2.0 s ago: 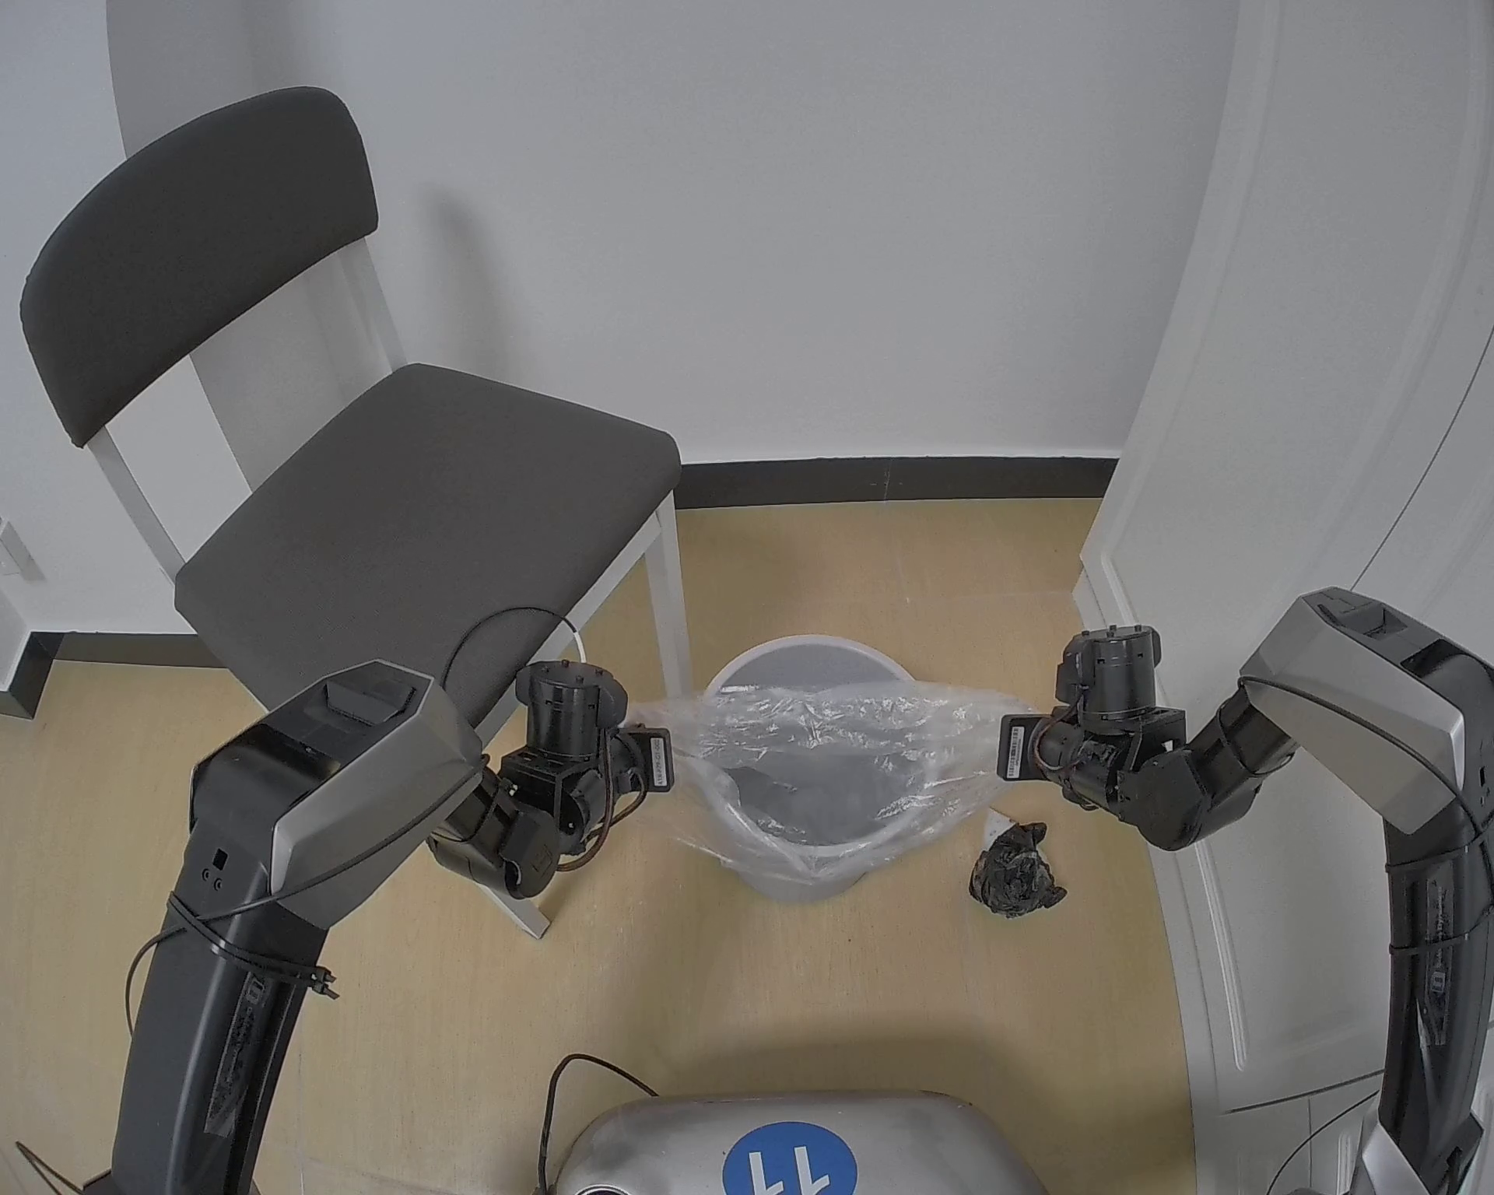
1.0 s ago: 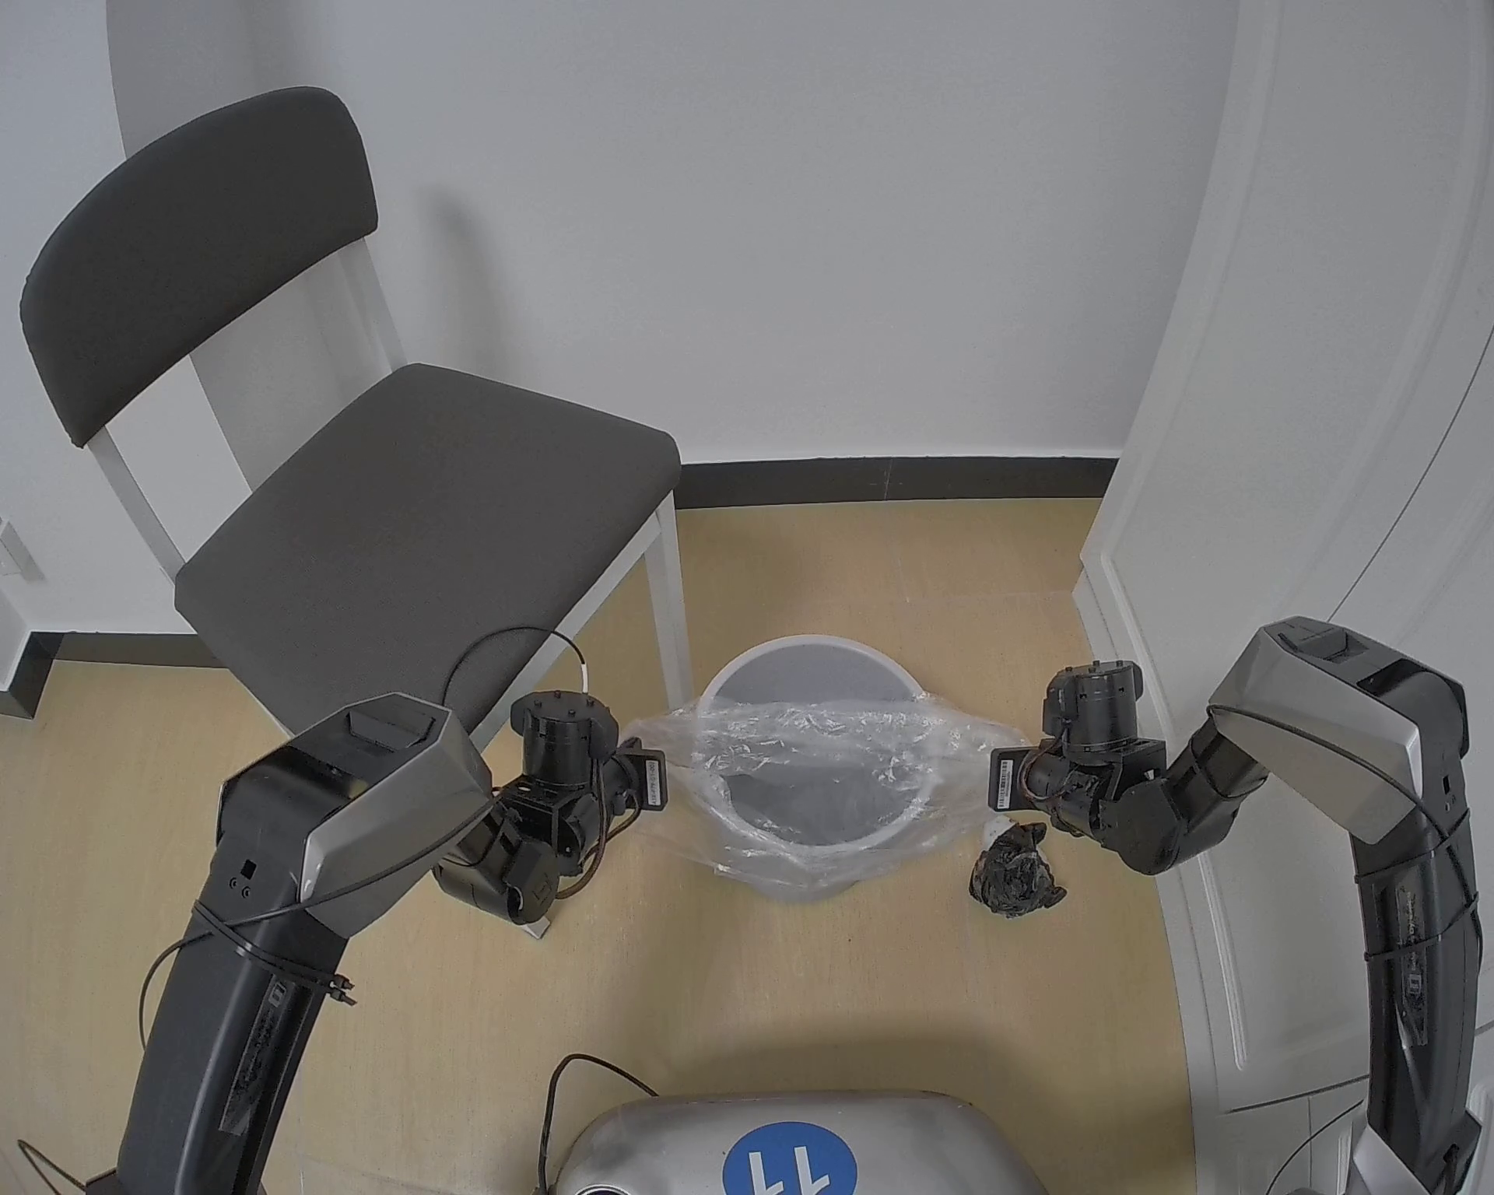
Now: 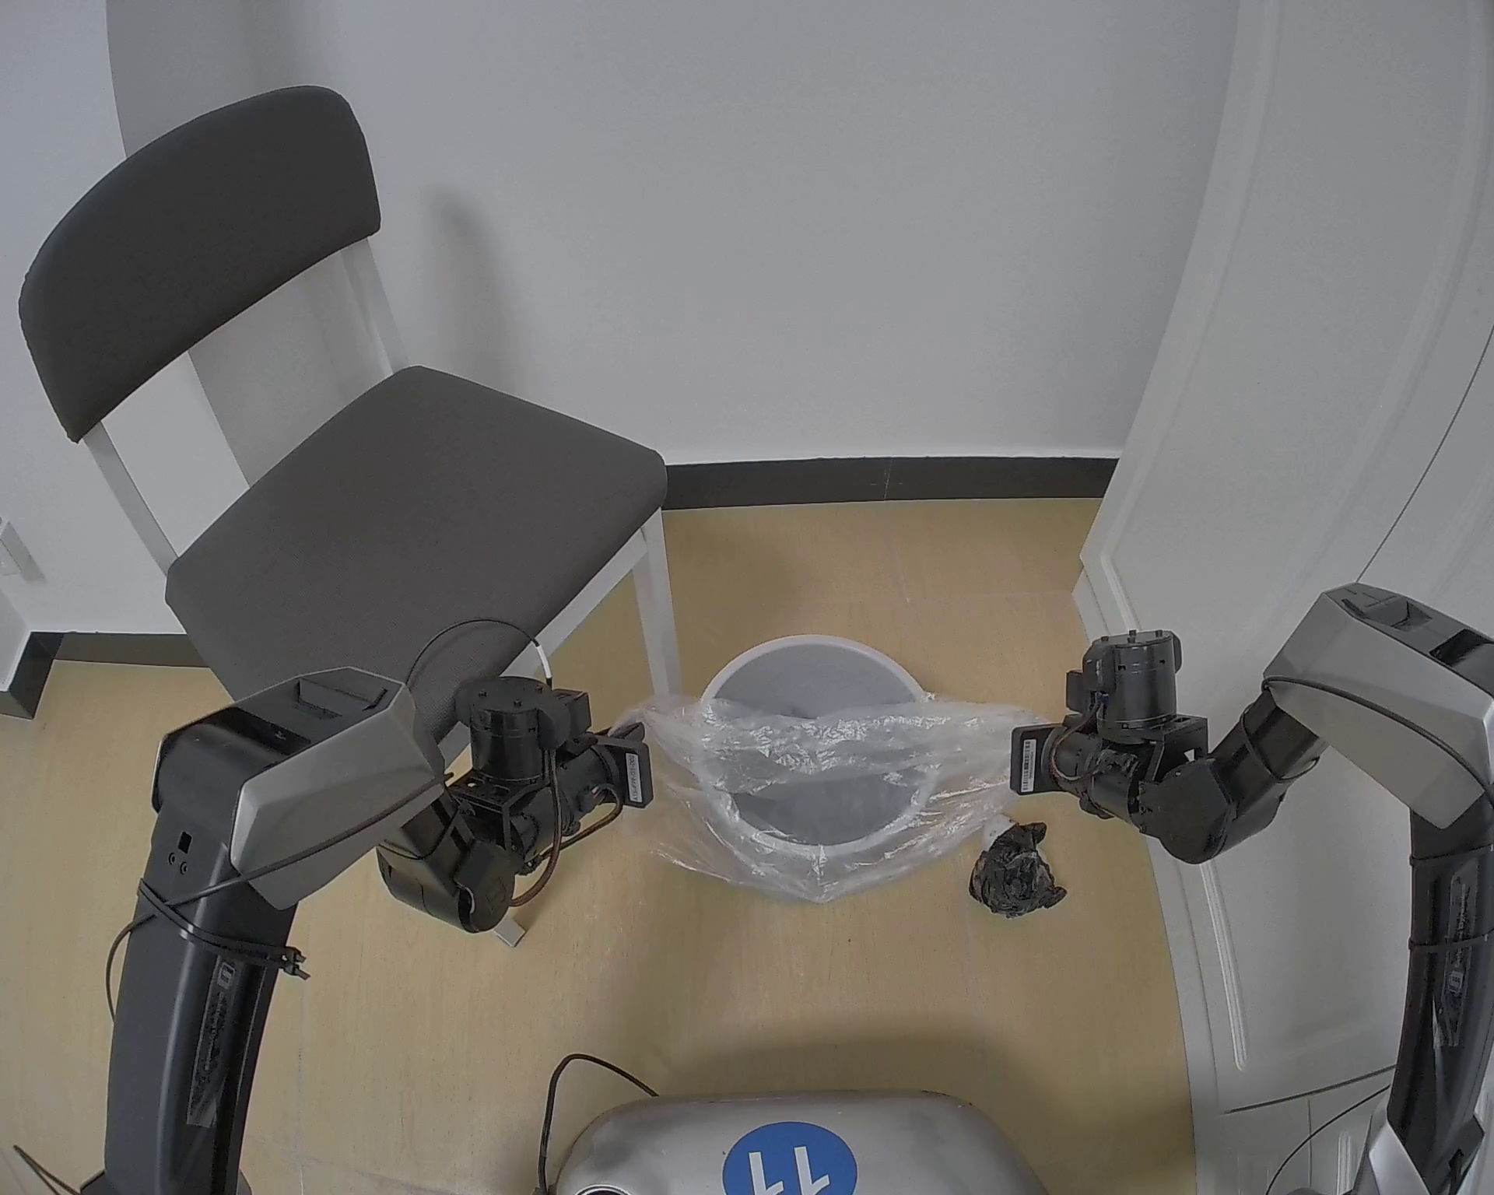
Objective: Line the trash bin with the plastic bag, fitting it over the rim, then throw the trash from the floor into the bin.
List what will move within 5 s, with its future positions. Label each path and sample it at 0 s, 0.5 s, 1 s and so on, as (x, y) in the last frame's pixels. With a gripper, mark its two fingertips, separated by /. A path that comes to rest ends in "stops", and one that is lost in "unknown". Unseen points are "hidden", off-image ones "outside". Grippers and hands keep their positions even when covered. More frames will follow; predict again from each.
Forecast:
clear plastic bag: (822, 791) (829, 808) (829, 806) (831, 805) (831, 805) (831, 805) (829, 807) (827, 808) (832, 786) (838, 755) (830, 745)
robot's left gripper: (634, 732)/(639, 733) (650, 774)/(655, 776) (639, 751)/(644, 752) (635, 753)/(652, 757) (598, 757)/(693, 782) (612, 754)/(715, 786) (613, 747)/(718, 780) (610, 745)/(715, 778) (603, 734)/(708, 766) (589, 735)/(693, 775) (584, 734)/(687, 776)
robot's right gripper: (1030, 739)/(1034, 739) (1032, 779)/(1037, 778) (1005, 790)/(1081, 768) (997, 793)/(1075, 768) (1021, 699)/(1113, 676) (898, 739)/(988, 659) (859, 804)/(927, 712) (830, 804)/(892, 717) (868, 714)/(871, 709) (886, 626)/(890, 622) (858, 623)/(862, 621)

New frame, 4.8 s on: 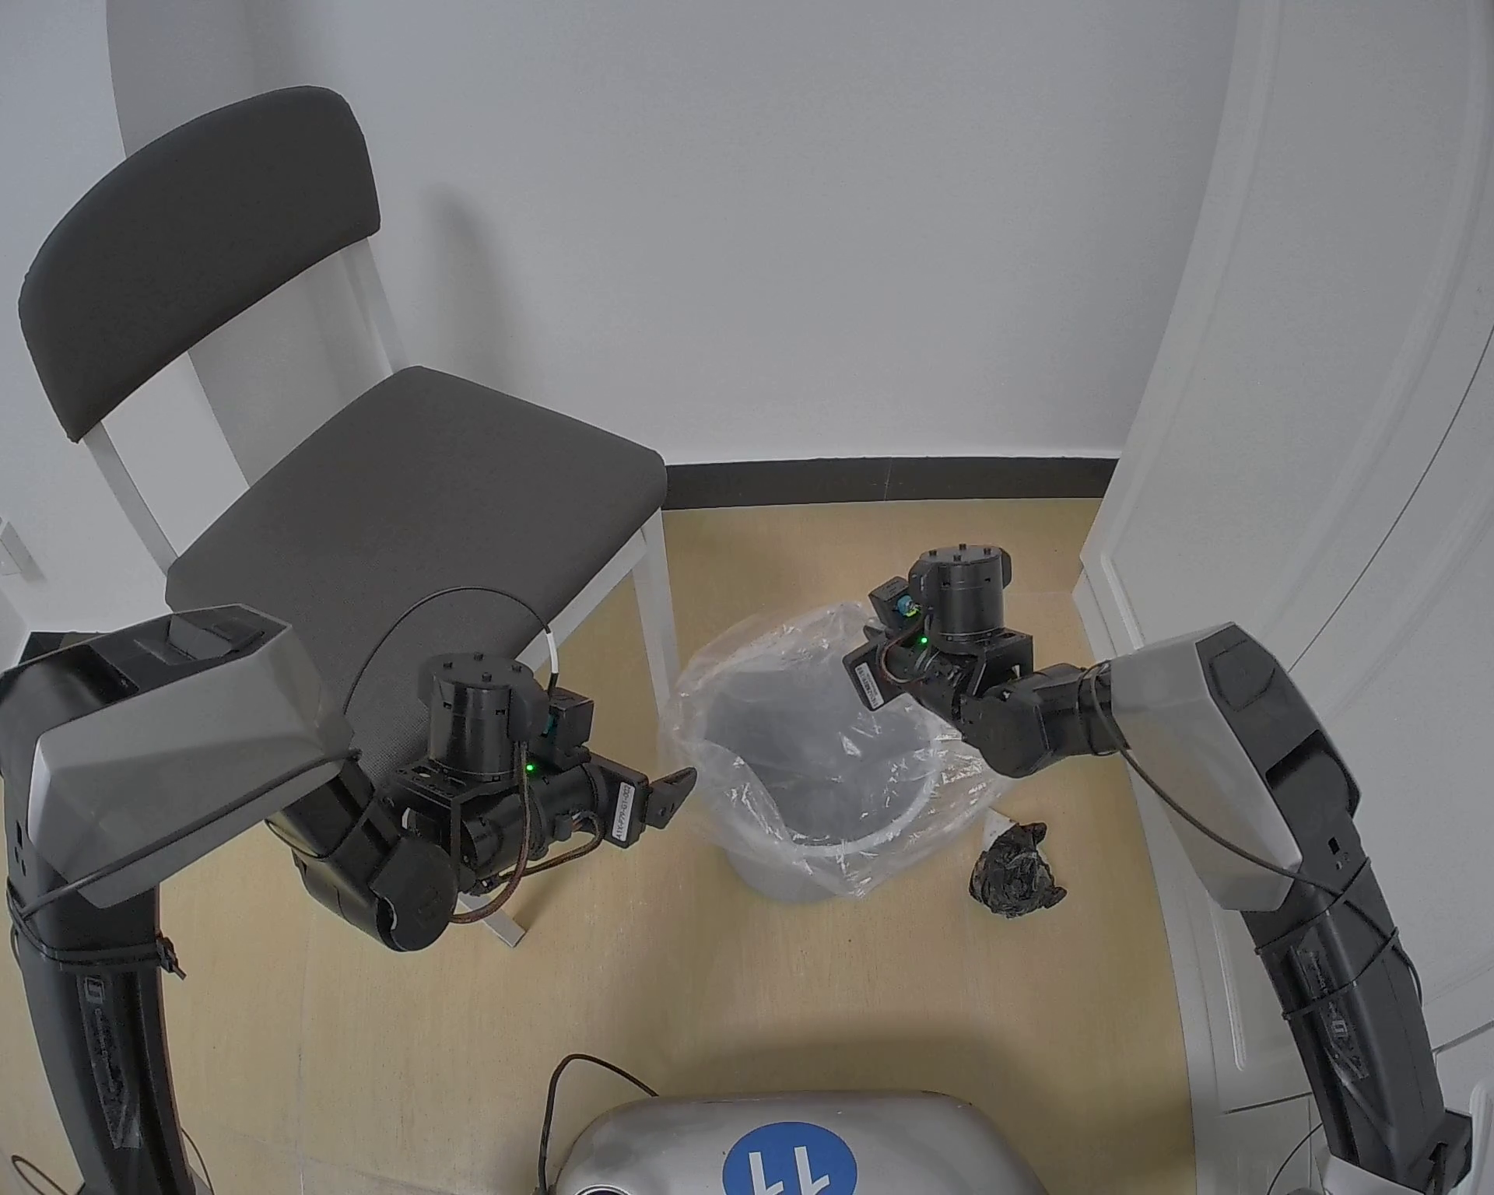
clear plastic bag: (833, 747) (825, 743) (817, 740) (826, 749) (826, 752) (824, 749) (824, 784) stops
round gray trash bin: (812, 766) (812, 766) (812, 766) (812, 766) (812, 766) (812, 766) (815, 796) stops
robot's left gripper: (584, 736)/(688, 778) (587, 721)/(691, 762) (592, 713)/(698, 755) (622, 676)/(735, 725) (606, 550)/(744, 596) (564, 462)/(720, 489) (593, 536)/(748, 587) (633, 732)/(754, 801) (660, 753)/(778, 809) (660, 748)/(777, 800) (627, 726)/(739, 766)
robot's right gripper: (869, 631)/(873, 628) (810, 607)/(887, 572) (833, 675)/(925, 627) (915, 731)/(1021, 691) (951, 691)/(1064, 666) (967, 657)/(1084, 633) (966, 668)/(1083, 642) (945, 710)/(1055, 683) (942, 725)/(1046, 705) (936, 727)/(1040, 709) (916, 721)/(1015, 713)

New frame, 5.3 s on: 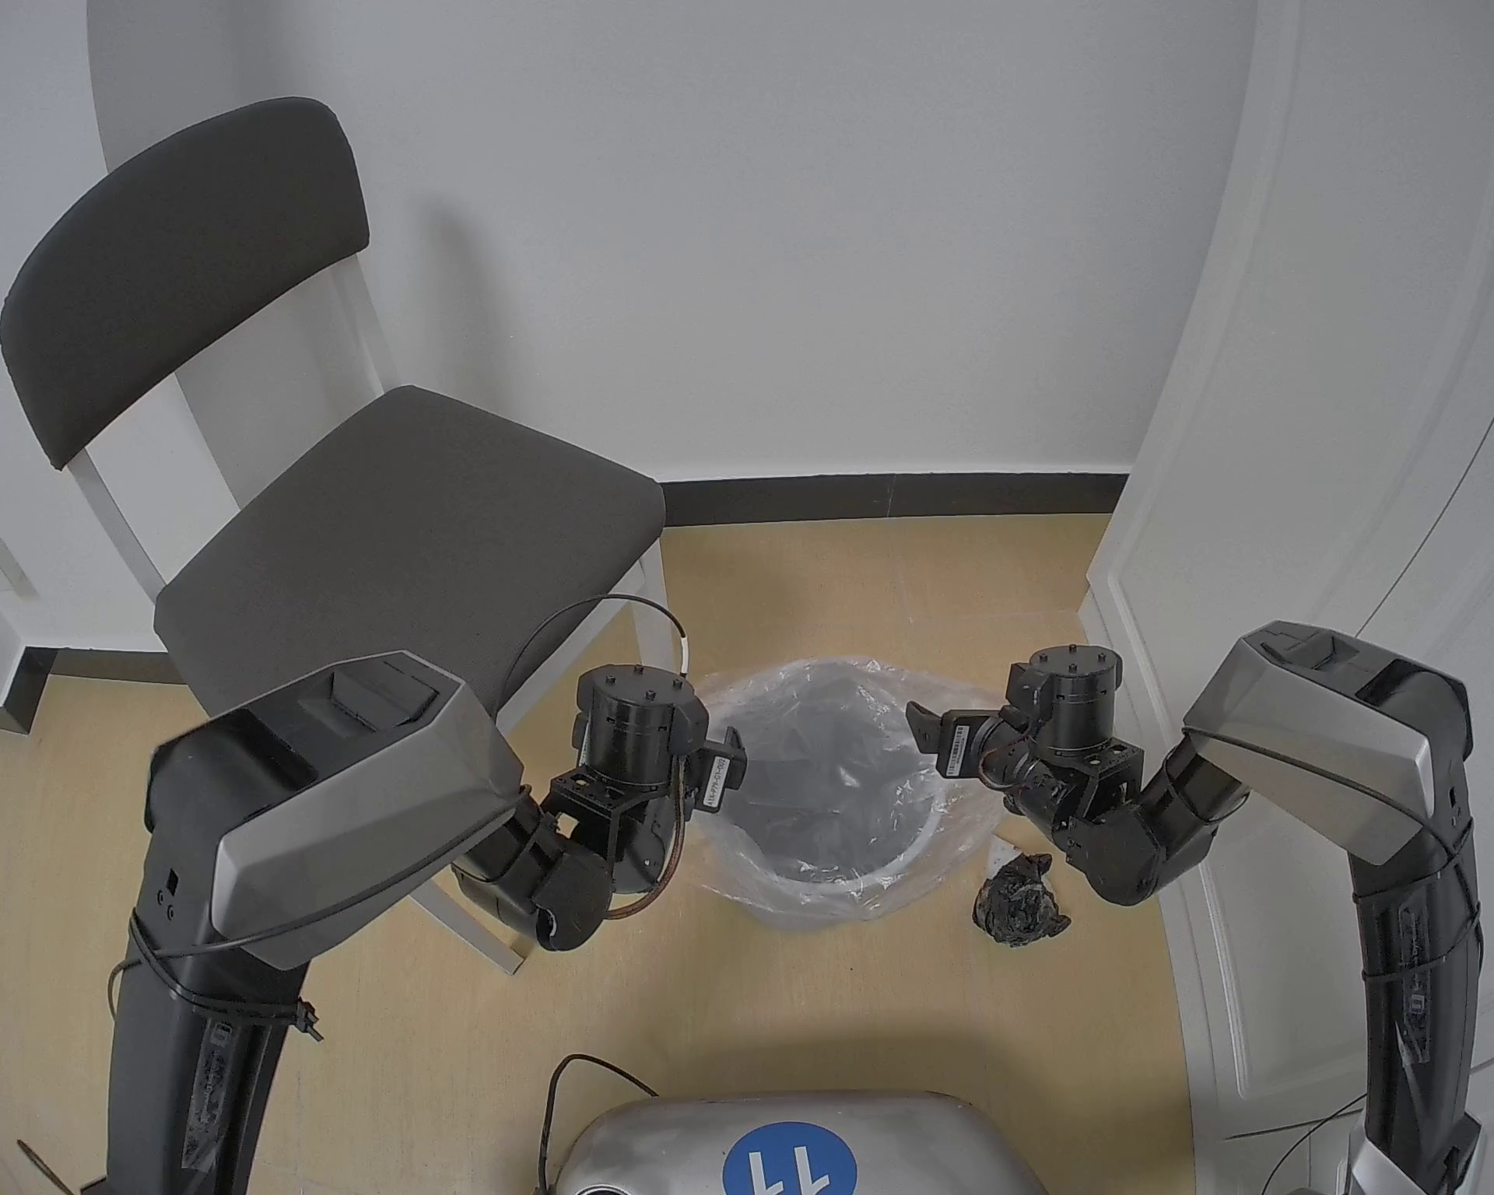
clear plastic bag: (829, 787) (829, 774) (829, 761) (829, 766) (831, 779) (829, 766) (827, 753) (829, 746) (832, 773) (834, 808) (834, 810)
robot's left gripper: (613, 709)/(723, 737) (599, 677)/(706, 691) (612, 657)/(716, 659) (609, 673)/(712, 670) (593, 692)/(701, 699) (581, 681)/(686, 684) (577, 676)/(680, 676) (584, 649)/(684, 638) (576, 680)/(676, 675) (556, 721)/(663, 734) (564, 705)/(675, 718)
robot's right gripper: (915, 709)/(1011, 710) (913, 667)/(1004, 682) (912, 642)/(1001, 661) (921, 666)/(1012, 681) (925, 710)/(1020, 719) (925, 723)/(1016, 733) (928, 670)/(1016, 693) (940, 634)/(1025, 663) (949, 688)/(1037, 707) (960, 762)/(1053, 760) (947, 719)/(1044, 720)

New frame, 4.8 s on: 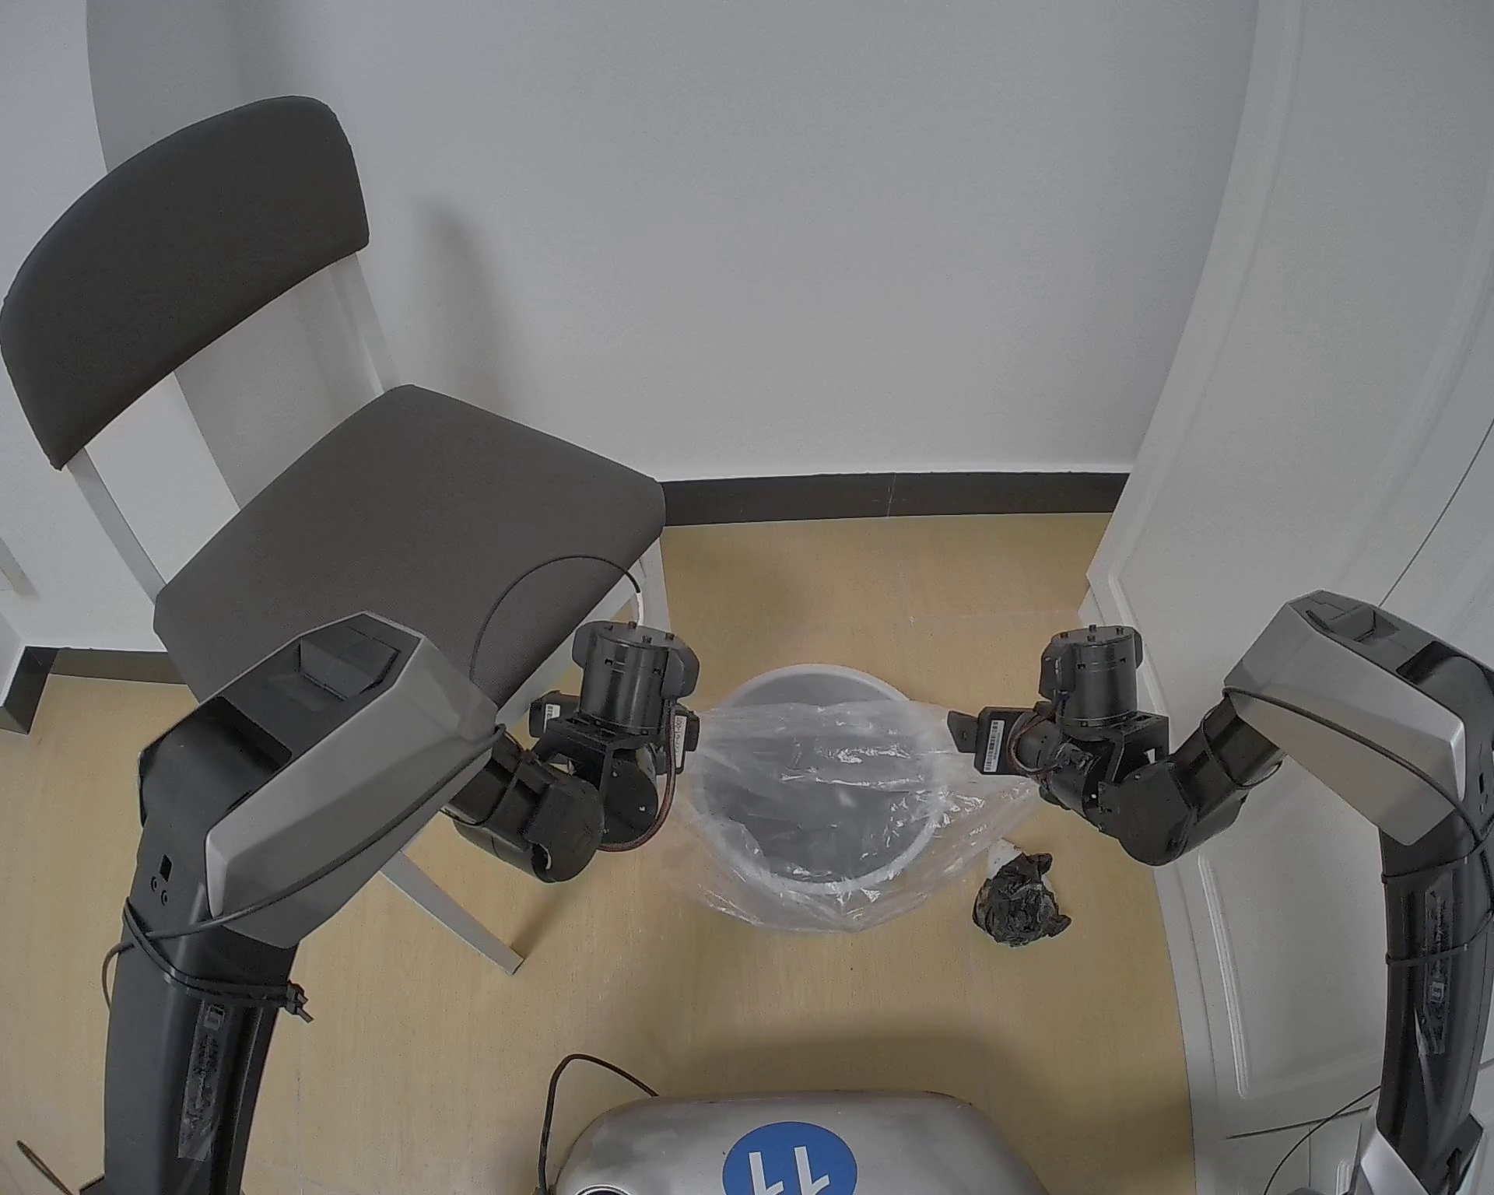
clear plastic bag: (836, 810) (831, 810) (829, 810) (829, 832) (829, 855) (829, 864) (836, 839) (829, 812) stops
gray chair with white legs: (346, 481) (346, 481) (346, 481) (338, 496) (330, 512) stops
round gray trash bin: (815, 796) (815, 796) (815, 796) (818, 815) (821, 835) stops
robot's left gripper: (560, 702)/(669, 712) (587, 748)/(701, 778) (614, 680)/(744, 718) (623, 634)/(769, 681) (580, 632)/(721, 677) (536, 596)/(673, 633) (535, 592)/(673, 629) (541, 593)/(678, 629) (566, 613)/(700, 651) (650, 706)/(771, 746) (634, 736)/(741, 764)
robot's right gripper: (956, 719)/(1051, 722) (927, 729)/(1025, 725) (904, 747)/(1003, 718) (912, 769)/(1010, 740) (892, 793)/(966, 724) (867, 810)/(935, 741) (898, 745)/(903, 742) (872, 670)/(877, 667) (823, 671)/(896, 644) (875, 672)/(970, 654) (930, 684)/(1022, 684)

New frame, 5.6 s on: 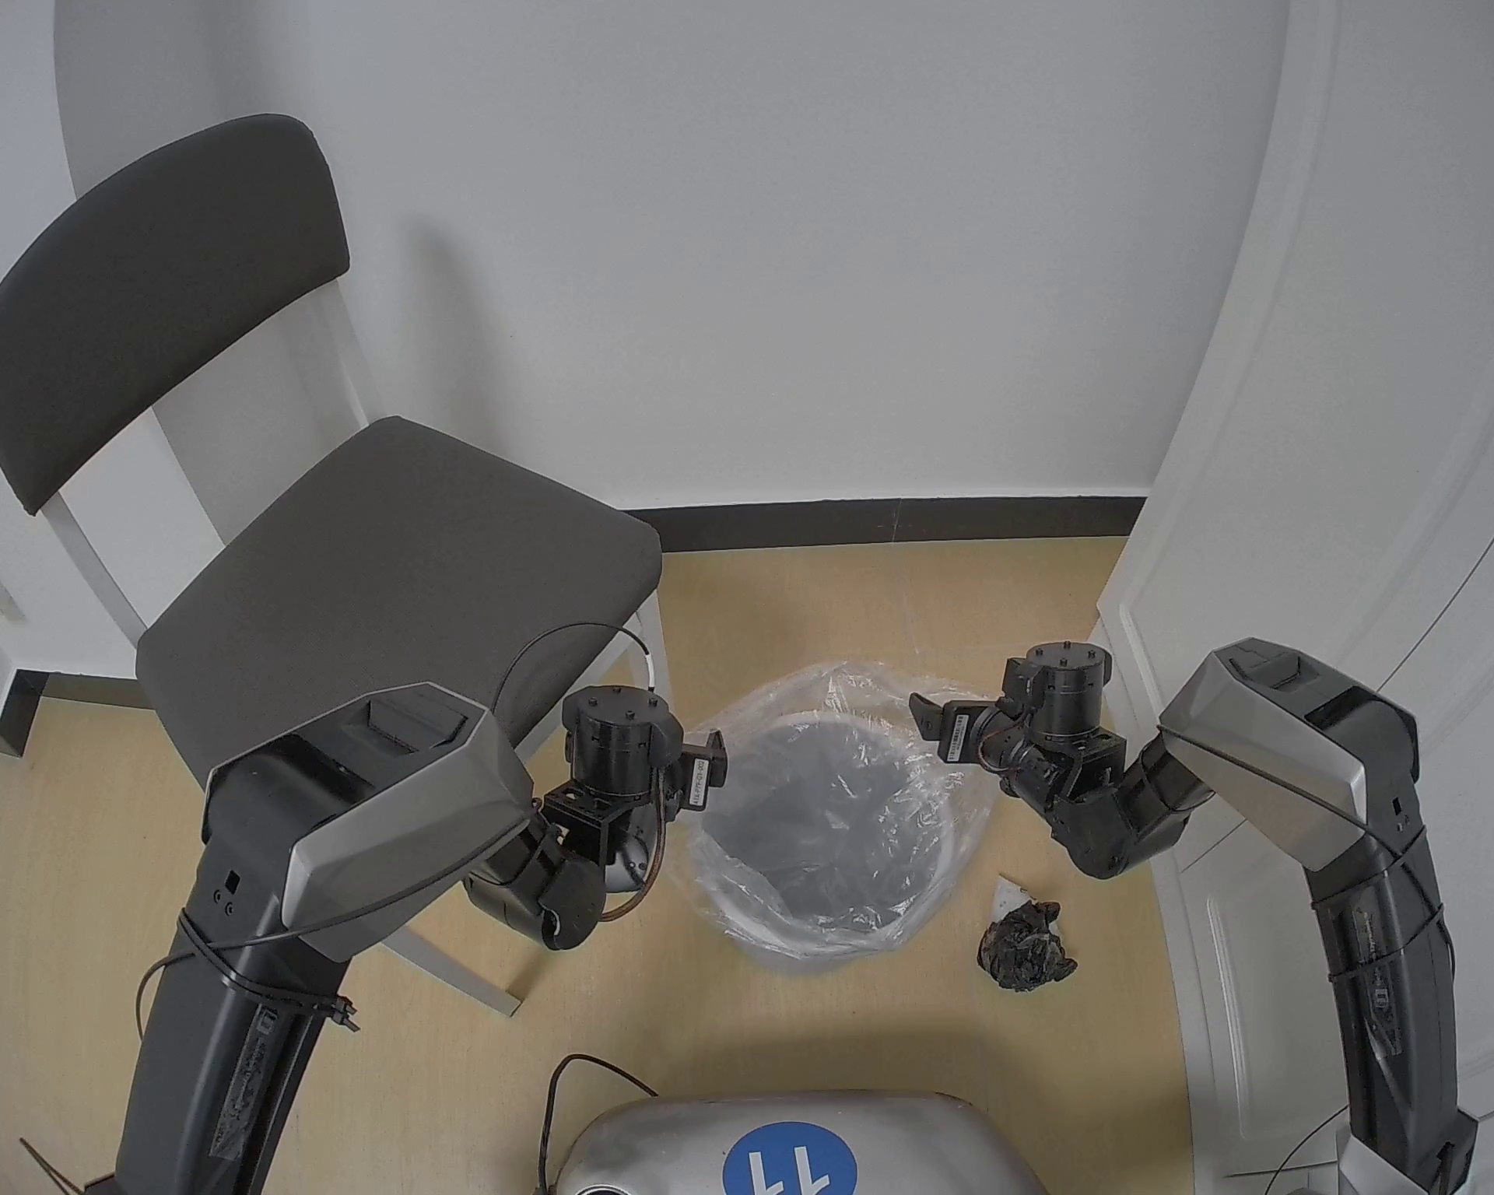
clear plastic bag: (826, 812) (829, 805) (826, 822) (826, 838) (823, 847) (817, 830) (814, 792) (811, 760) (812, 770) stops
gray chair with white legs: (327, 518) (327, 518) (327, 518) (327, 518) (327, 518) (332, 506) (345, 479) (355, 457) stops
round gray trash bin: (822, 843) (822, 843) (822, 843) (823, 853) (824, 859) (823, 843) (821, 808) (818, 780) stops
robot's left gripper: (605, 722)/(710, 739) (593, 718)/(695, 728) (582, 735)/(681, 745) (573, 770)/(670, 786) (563, 754)/(664, 772) (568, 752)/(675, 784) (574, 712)/(687, 739) (581, 703)/(695, 728) (585, 699)/(698, 724) (600, 709)/(710, 732) (593, 734)/(697, 755)
robot's right gripper: (918, 700)/(1006, 701) (916, 691)/(999, 701) (911, 714)/(993, 722) (916, 737)/(998, 743) (930, 718)/(1015, 725) (951, 703)/(1042, 706) (909, 718)/(1004, 718) (844, 812)/(941, 799) (831, 881)/(928, 855) (832, 920)/(927, 894) (826, 917)/(922, 893)

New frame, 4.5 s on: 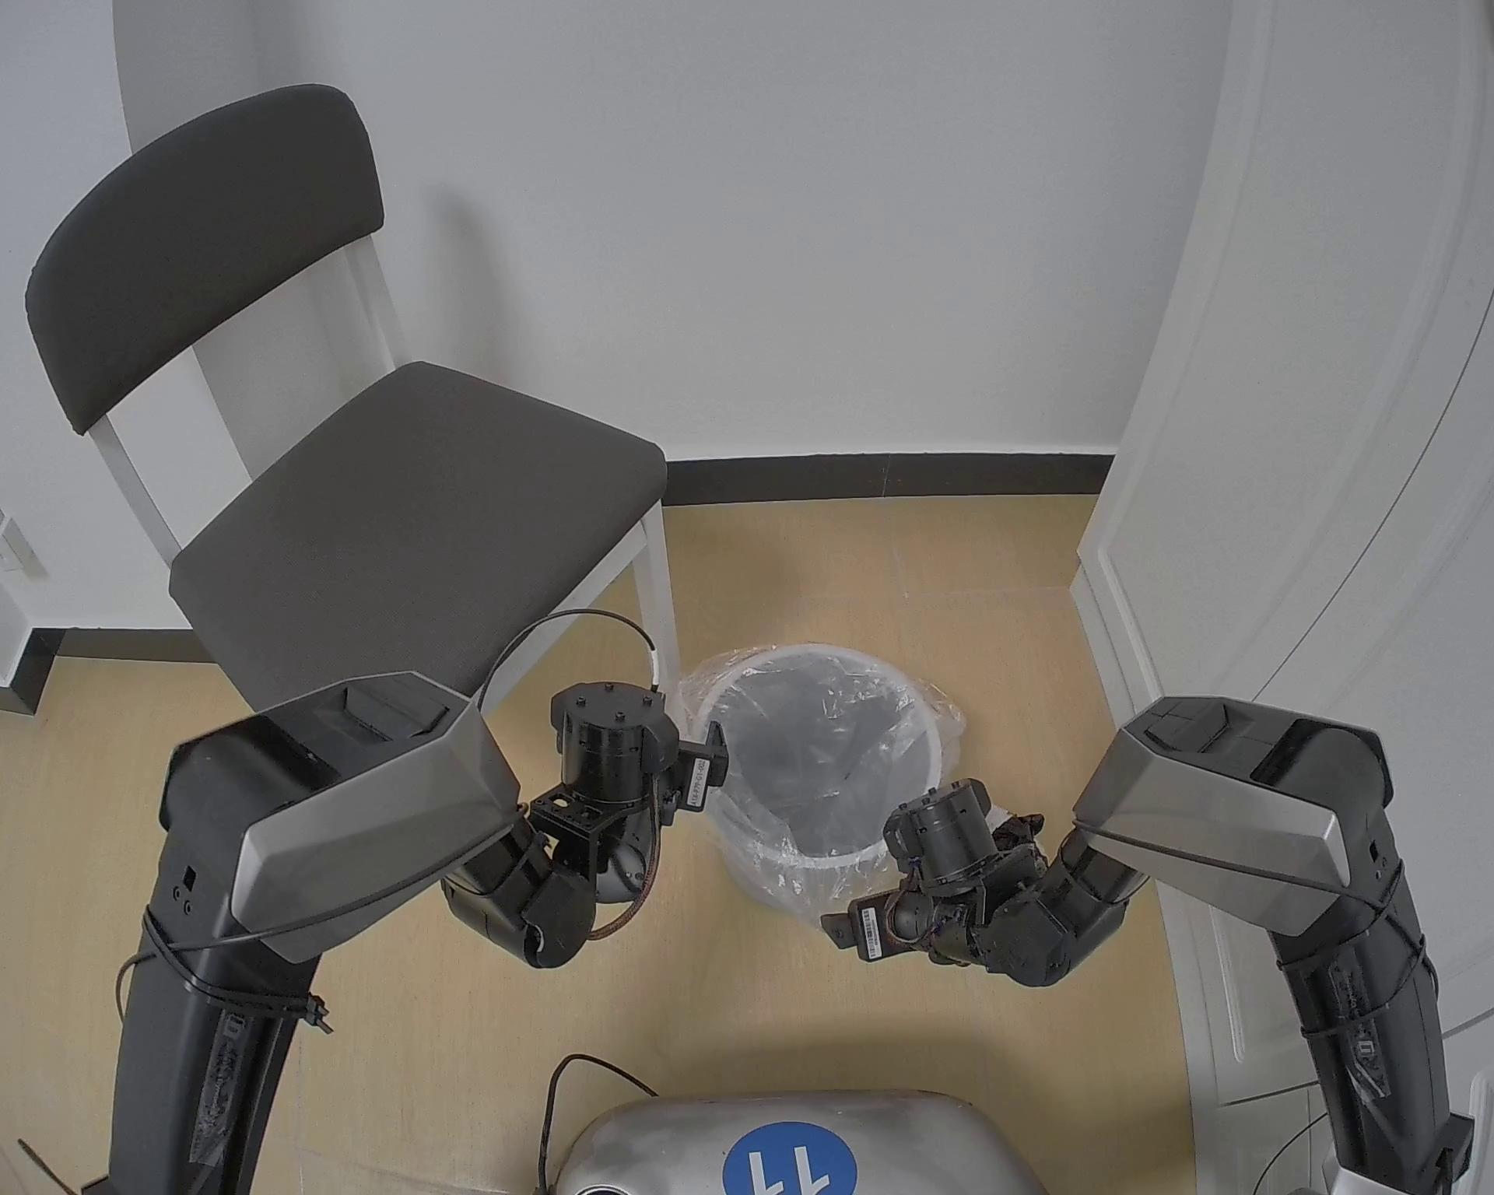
robot's left gripper: (600, 709)/(710, 732) (593, 734)/(697, 755) (570, 750)/(669, 768) (575, 766)/(672, 776) (576, 767)/(672, 776) (576, 767)/(672, 777) (576, 767)/(672, 777) (557, 750)/(655, 758) (573, 732)/(667, 746) (587, 751)/(675, 770) (583, 760)/(669, 779)
robot's right gripper: (832, 920)/(927, 894) (826, 917)/(922, 893) (825, 923)/(921, 899) (846, 922)/(944, 889) (936, 795)/(1032, 768) (951, 711)/(1040, 716) (952, 747)/(1036, 752) (943, 763)/(1024, 773) (942, 770)/(1022, 779) (942, 769)/(1022, 780) (948, 787)/(1029, 795)

